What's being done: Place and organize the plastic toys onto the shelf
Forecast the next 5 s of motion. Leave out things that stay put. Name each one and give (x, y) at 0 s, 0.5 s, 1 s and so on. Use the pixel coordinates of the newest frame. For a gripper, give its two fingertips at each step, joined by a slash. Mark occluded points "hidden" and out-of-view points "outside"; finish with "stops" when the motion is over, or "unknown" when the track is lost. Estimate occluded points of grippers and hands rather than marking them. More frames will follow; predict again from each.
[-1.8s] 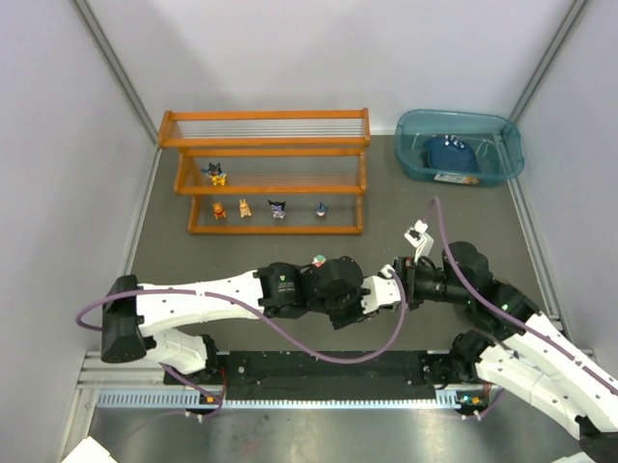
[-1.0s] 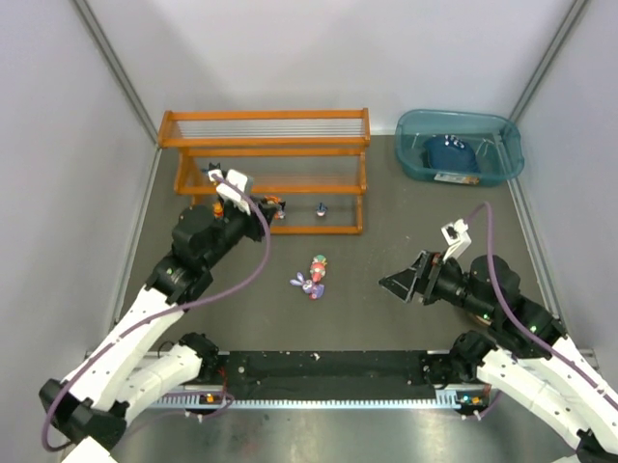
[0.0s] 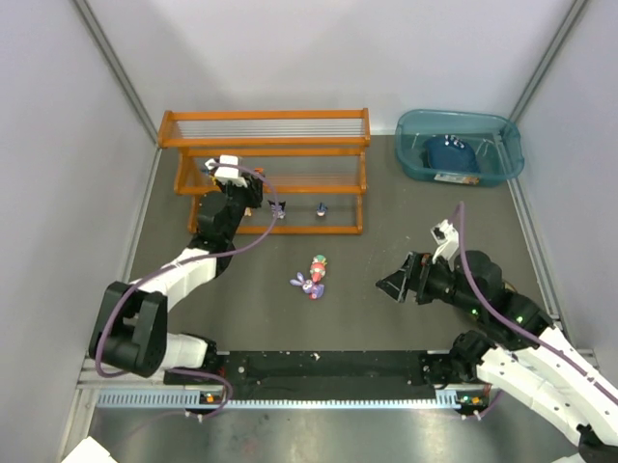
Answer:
robot's left gripper: (253, 173)/(261, 174) (255, 171)/(262, 172) (251, 168)/(258, 170) (244, 168)/(251, 169) (243, 167)/(251, 169) (244, 167)/(251, 168) (243, 168)/(254, 170) (242, 168)/(257, 170) (238, 171)/(256, 174) (236, 180)/(255, 183) (235, 197)/(252, 198)

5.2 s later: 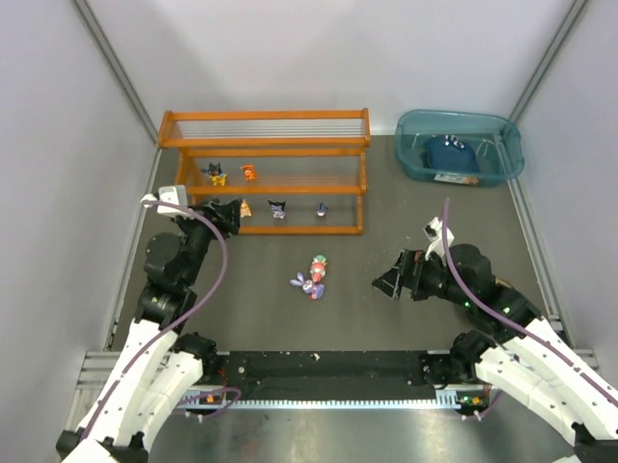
purple bunny figure: (309, 287) (309, 287) (309, 287) (309, 287) (309, 287) (309, 287) (312, 281) (315, 275) (344, 248) (350, 246) (356, 244)
robot's left gripper: (217, 199)/(238, 197) (218, 222)/(245, 221) (221, 232)/(252, 233) (224, 234)/(254, 237) (223, 236)/(253, 238) (221, 237)/(252, 239) (219, 239)/(250, 240) (224, 232)/(252, 229) (258, 246)/(283, 242) (302, 249)/(330, 245) (324, 241)/(348, 236)
robot's right gripper: (372, 282)/(396, 280) (356, 279)/(380, 278) (324, 283)/(346, 283) (312, 288)/(330, 290) (311, 286)/(324, 287) (313, 290)/(322, 291) (315, 294)/(321, 294) (323, 285)/(329, 283) (352, 256)/(361, 253) (356, 255)/(365, 253) (360, 253)/(369, 250)

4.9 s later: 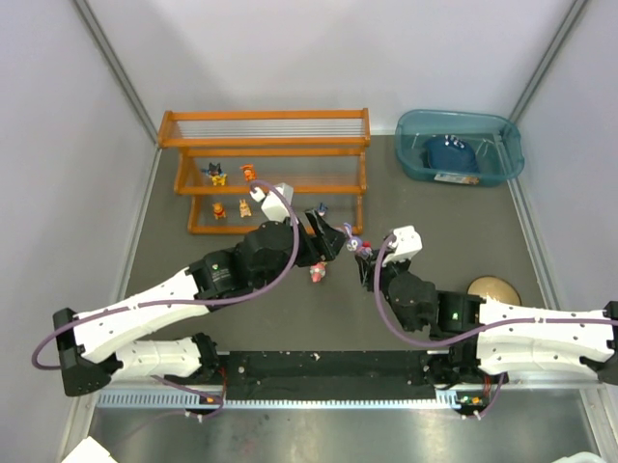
purple bunny figure: (355, 244) (359, 242) (360, 242) (360, 242) (359, 244) (359, 244) (359, 244) (359, 244) (342, 241) (312, 225) (283, 188)
robot's left gripper: (321, 240)/(345, 235) (330, 244)/(354, 239) (339, 247)/(361, 241) (340, 245)/(362, 239) (343, 247)/(363, 241) (345, 248)/(364, 243) (348, 248)/(361, 244) (349, 248)/(360, 244) (344, 248)/(355, 244) (300, 222)/(312, 223) (275, 184)/(287, 188)
robot's right gripper: (360, 253)/(369, 250) (362, 251)/(372, 249) (362, 252)/(371, 249) (361, 253)/(370, 251) (358, 256)/(367, 252) (359, 255)/(369, 252) (359, 255)/(369, 252) (360, 255)/(369, 252) (359, 256)/(380, 249) (386, 246)/(408, 242) (391, 254)/(412, 250)

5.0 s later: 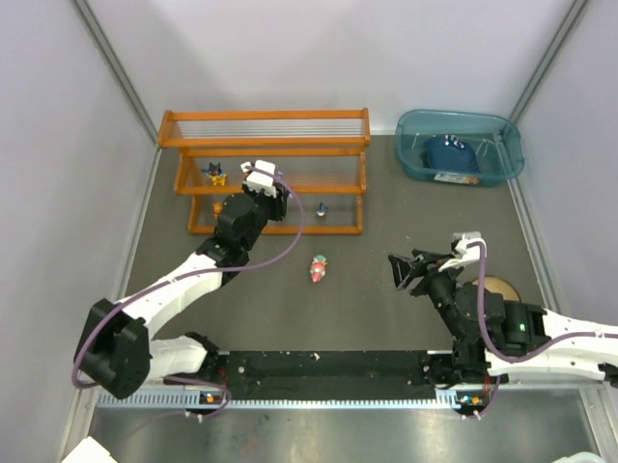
purple bunny figure: (283, 188) (284, 180) (283, 176) (283, 173) (282, 170) stops
robot's left gripper: (275, 185)/(287, 188) (277, 174)/(289, 179) (270, 169)/(282, 173) (271, 165)/(283, 169) (274, 164)/(286, 168) (274, 163)/(286, 167) (274, 163)/(286, 167) (274, 164)/(286, 168) (274, 165)/(286, 168) (270, 171)/(288, 177) (267, 172)/(290, 178)
robot's right gripper: (391, 253)/(412, 250) (398, 254)/(420, 251) (398, 256)/(422, 253) stops

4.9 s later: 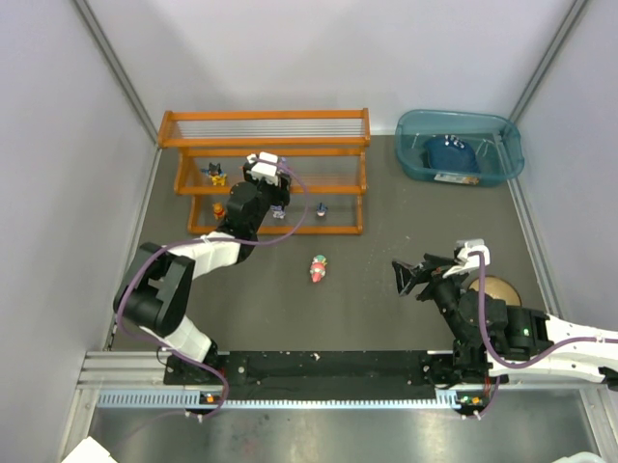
pink and green figure: (318, 268) (318, 268) (318, 268) (318, 268) (318, 268) (318, 268) (314, 271) (304, 281) (293, 290) stops
robot's left gripper: (268, 171)/(289, 177) (265, 172)/(295, 180) (245, 179)/(277, 182) (233, 201)/(264, 201) (233, 213)/(263, 214) (231, 218)/(261, 219) (229, 218)/(259, 219) (229, 220)/(260, 221) (228, 227)/(259, 229) (222, 232)/(253, 233) (218, 235)/(249, 235)
robot's right gripper: (394, 259)/(424, 254) (394, 260)/(424, 254) (391, 261)/(421, 256) (350, 280)/(377, 276) (317, 277)/(341, 279) (306, 263)/(328, 268) (310, 271)/(317, 272) (315, 284)/(316, 283) (323, 314)/(333, 308) (282, 283)/(302, 277) (282, 286)/(306, 287)

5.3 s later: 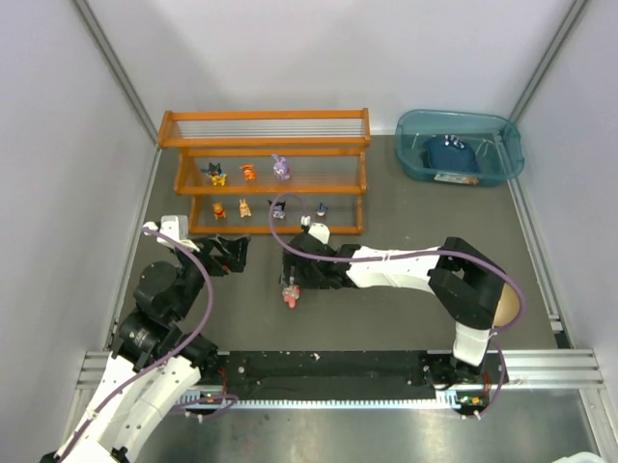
pink and green figure: (292, 291) (292, 291) (292, 291) (303, 301) (317, 313) (329, 322) (329, 322) (329, 322) (332, 324) (335, 327) (342, 332)
robot's left gripper: (216, 235)/(247, 235) (215, 237)/(246, 236) (215, 238)/(246, 237) (215, 241)/(246, 240) (216, 243)/(246, 242) (215, 245)/(246, 244) (216, 246)/(246, 245) stops
robot's right gripper: (283, 281)/(307, 282) (288, 275)/(312, 272) (283, 274)/(303, 267) (305, 291)/(322, 285) (322, 314)/(343, 306) (325, 301)/(343, 286) (332, 314)/(349, 299) (317, 304)/(340, 292) (322, 310)/(343, 302) (334, 314)/(336, 313) (348, 319)/(350, 319)

